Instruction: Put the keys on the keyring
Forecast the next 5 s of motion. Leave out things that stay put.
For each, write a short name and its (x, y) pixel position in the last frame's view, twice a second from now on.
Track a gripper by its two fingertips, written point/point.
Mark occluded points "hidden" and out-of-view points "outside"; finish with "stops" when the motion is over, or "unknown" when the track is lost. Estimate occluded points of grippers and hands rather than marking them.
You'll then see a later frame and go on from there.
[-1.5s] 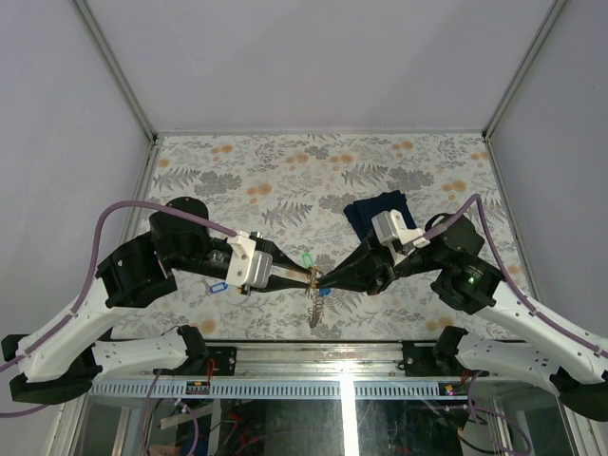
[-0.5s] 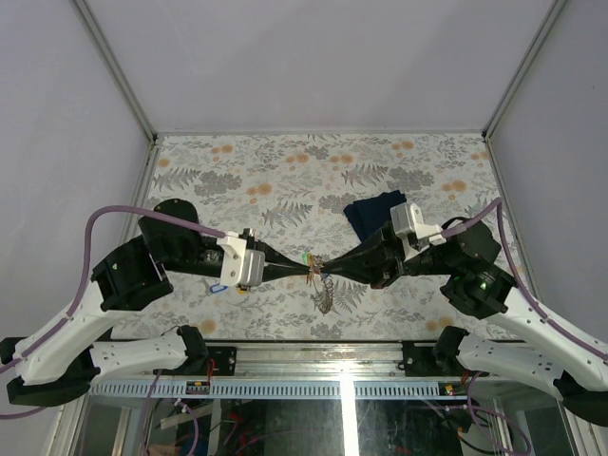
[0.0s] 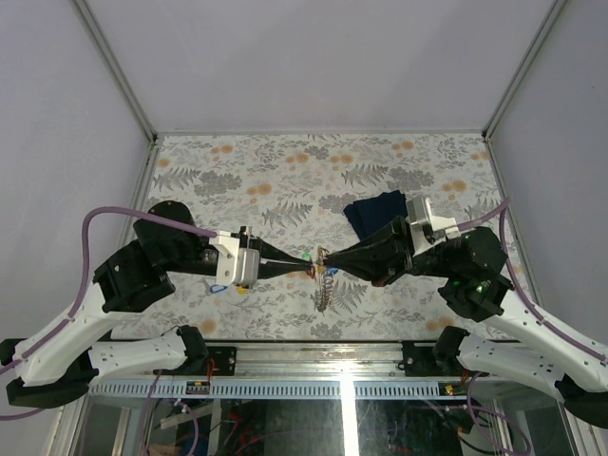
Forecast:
large metal keyring with yellow handle: (322, 280) (323, 276) (324, 271) (326, 268) (329, 270) (328, 273) (326, 276) (324, 275) (323, 272) (315, 274) (308, 278)
key with blue tag: (331, 271) (331, 266) (332, 262) (335, 260) (340, 261) (339, 265) (338, 269) (335, 266) (333, 262) (323, 263) (315, 268)
key with red tag: (313, 271) (315, 269) (318, 268) (320, 265) (321, 261) (321, 264) (322, 268) (321, 268) (317, 267) (309, 269) (305, 270)
robot's left gripper: (316, 267)/(316, 267) (320, 264)/(320, 264) (323, 262)/(323, 265) (317, 259)/(317, 273) (324, 251)/(324, 266) (327, 250)/(328, 263) (329, 254)/(329, 258) (332, 260)/(332, 260) (327, 257)/(327, 257) (319, 260)/(319, 260) (307, 262)/(307, 262)
robot's right gripper: (325, 258)/(325, 258) (328, 249)/(328, 249) (327, 246)/(327, 246) (330, 246)/(330, 246) (329, 247)/(329, 247) (330, 253)/(330, 253) (330, 255)/(330, 255) (332, 257)/(332, 256) (339, 264)/(339, 247) (328, 266)/(329, 249) (315, 274)/(316, 256)

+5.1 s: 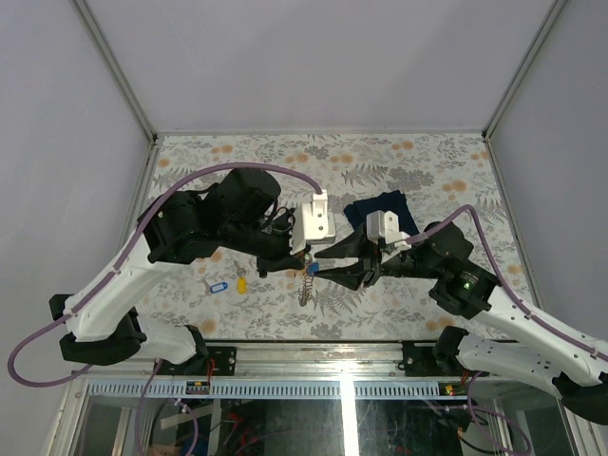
large metal keyring with yellow handle: (307, 279) (308, 280) (308, 280) (312, 282) (315, 286) (317, 287) (319, 285) (322, 281) (326, 276) (330, 275) (329, 281)
key with blue tag: (313, 269) (315, 271) (317, 274) (323, 277) (326, 280) (328, 281) (330, 278) (333, 274) (336, 268) (338, 265) (339, 272)
key with red tag: (304, 270) (304, 271) (304, 273) (306, 274) (310, 277) (313, 276) (316, 275) (317, 274) (320, 268) (323, 266) (321, 271)
robot's left gripper: (307, 264)/(307, 264) (308, 266)/(308, 266) (308, 264)/(308, 269) (299, 261)/(299, 274) (311, 261)/(310, 276) (317, 265)/(316, 278) (317, 272)/(317, 272) (319, 270)/(319, 270) (322, 266)/(322, 266) (324, 265)/(323, 274) (319, 261)/(319, 273)
robot's right gripper: (314, 272)/(314, 255) (307, 267)/(307, 261) (307, 267)/(307, 267) (314, 266)/(314, 266) (316, 272)/(316, 272) (321, 271)/(321, 271) (323, 271)/(323, 271) (326, 263)/(326, 263) (326, 253)/(326, 253) (328, 252)/(328, 252) (328, 262)/(328, 262)

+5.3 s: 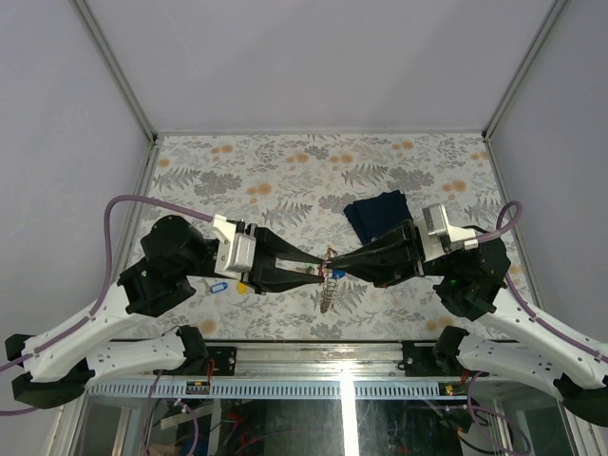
large metal keyring with yellow handle: (328, 281) (326, 283) (327, 283) (327, 284) (328, 284) (321, 279) (316, 279) (313, 284) stops
key with blue tag: (338, 274) (336, 275) (336, 275) (336, 275) (338, 276) (331, 269) (325, 268) (321, 273) (317, 279) stops
robot's left gripper: (329, 265)/(328, 277) (332, 267)/(331, 275) (332, 269)/(331, 277) (330, 269)/(329, 278) (330, 272)/(330, 272) (326, 263)/(326, 263) (321, 261)/(321, 261) (309, 268)/(309, 268) (309, 273)/(309, 273) (309, 273)/(309, 273) (303, 270)/(303, 281)
robot's right gripper: (329, 262)/(329, 262) (329, 264)/(329, 264) (328, 264)/(328, 264) (328, 264)/(328, 264) (329, 265)/(329, 265) (339, 268)/(338, 256) (333, 267)/(333, 255) (318, 273)/(318, 260) (310, 271)/(310, 264) (309, 271)/(309, 271) (315, 268)/(315, 268)

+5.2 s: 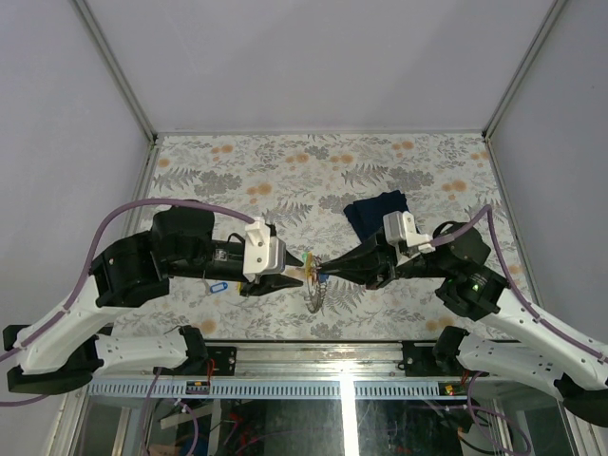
large metal keyring with yellow handle: (313, 284) (320, 290) (323, 290) (326, 284) (330, 281) (331, 278) (332, 277) (328, 280) (332, 279) (342, 266) (343, 247)
key with blue tag: (323, 277) (326, 280) (328, 281) (334, 276) hidden hidden hidden (339, 272) (346, 274) (351, 261) (352, 242)
key with red tag: (313, 276) (315, 279) (318, 281) (321, 279) (323, 276) (324, 273) (324, 272) (321, 276) (329, 273) (337, 263) (339, 246)
robot's left gripper: (308, 268)/(307, 282) (316, 264)/(316, 277) (321, 273)/(321, 278) (322, 275)/(322, 275) (330, 273)/(330, 273) (331, 270)/(331, 270) (327, 265)/(327, 265) (324, 263)/(324, 266) (324, 265)/(324, 274) (326, 259)/(329, 281) (333, 231)/(345, 275)
robot's right gripper: (319, 267)/(319, 267) (320, 271)/(320, 271) (325, 271)/(325, 271) (330, 268)/(330, 268) (334, 262)/(334, 262) (336, 254)/(336, 254) (335, 254)/(335, 254) (330, 260)/(330, 260) (333, 257)/(333, 257) (343, 245)/(343, 245) (344, 229)/(344, 229)

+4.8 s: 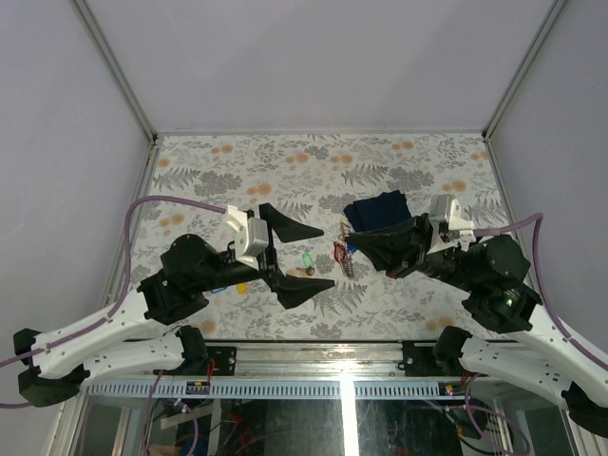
large metal keyring with yellow handle: (345, 251) (341, 241) (335, 235) (339, 233) (336, 234) (319, 251) (306, 262) (298, 265) (295, 277) stops
key with blue tag: (351, 247) (353, 236) (356, 234) (357, 230) (358, 231) hidden (350, 253) (339, 256) hidden hidden hidden
key with red tag: (339, 253) (339, 237) (340, 226) (338, 228) (338, 228) (341, 240) (346, 255) (341, 260) (313, 274) (313, 277) (314, 280)
robot's left gripper: (327, 235)/(338, 281) (337, 228)/(350, 268) (335, 222)/(353, 253) (346, 232)/(353, 244) (347, 233)/(350, 239) (335, 231)/(338, 236) (324, 240)/(325, 241) (316, 245)/(316, 246) (315, 259)/(315, 260) (315, 263)/(315, 264) (317, 265)/(317, 265)
robot's right gripper: (344, 235)/(344, 235) (346, 220)/(346, 220) (349, 207)/(349, 207) (350, 205)/(350, 205) (352, 206)/(352, 206) (360, 207)/(364, 202) (365, 215)/(369, 211) (353, 242)/(358, 234) (340, 270)/(342, 257) (347, 259)/(351, 246) (330, 279)/(333, 249)

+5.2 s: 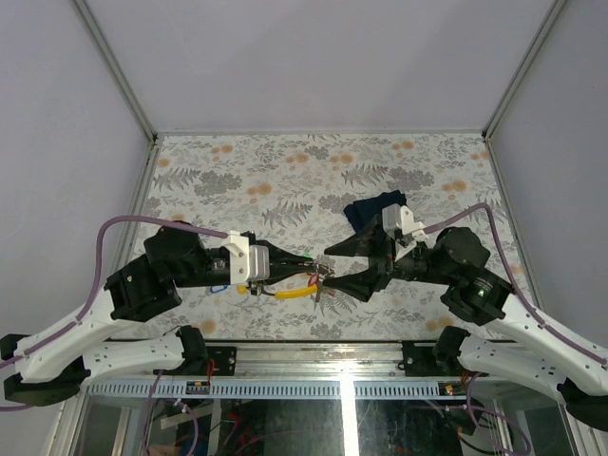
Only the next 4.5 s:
large metal keyring with yellow handle: (295, 281) (295, 280) (304, 275) (315, 267) (321, 263) (322, 264) (323, 264) (321, 260) (309, 241) (306, 254)
key with red tag: (314, 280) (305, 280) (326, 283) (340, 273) (346, 269) (346, 270) (346, 271) (334, 263) (320, 237) (321, 248)
robot's left gripper: (317, 265)/(317, 266) (317, 265)/(318, 265) (316, 250)/(318, 275) (328, 250)/(332, 281) (333, 253)/(337, 276) (336, 259)/(338, 270) (337, 261)/(338, 268) (326, 253)/(329, 259) (314, 234)/(318, 240) (320, 260)/(322, 267)
robot's right gripper: (323, 280)/(324, 251) (314, 272)/(314, 270) (324, 267)/(324, 266) (339, 259)/(339, 257) (343, 260)/(343, 258) (343, 260)/(343, 258) (342, 261)/(342, 258) (354, 261)/(357, 241) (365, 250)/(372, 230) (359, 253)/(365, 235)

